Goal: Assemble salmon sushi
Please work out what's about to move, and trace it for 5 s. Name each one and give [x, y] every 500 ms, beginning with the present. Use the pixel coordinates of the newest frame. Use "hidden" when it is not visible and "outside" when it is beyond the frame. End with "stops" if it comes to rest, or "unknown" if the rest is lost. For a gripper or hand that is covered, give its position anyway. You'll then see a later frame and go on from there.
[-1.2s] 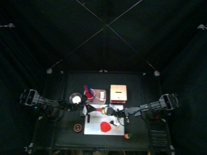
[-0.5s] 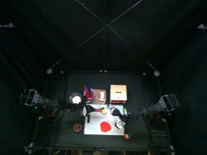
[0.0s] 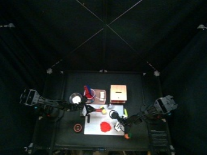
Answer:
toy salmon slice: [98, 110] [98, 110] [98, 110] [100, 110] [103, 110] [105, 110] hidden hidden hidden hidden hidden
white toy rice block: [117, 127] [117, 127] [116, 124] [115, 119] hidden hidden hidden hidden hidden hidden hidden
robot's left gripper: [94, 110] [94, 110] [93, 109] [95, 109] [99, 110] [101, 111] [102, 111] [102, 111] [102, 111] stops
robot's right gripper: [118, 125] [117, 125] [117, 122] [114, 115] [112, 113] [110, 111] [109, 112] stops

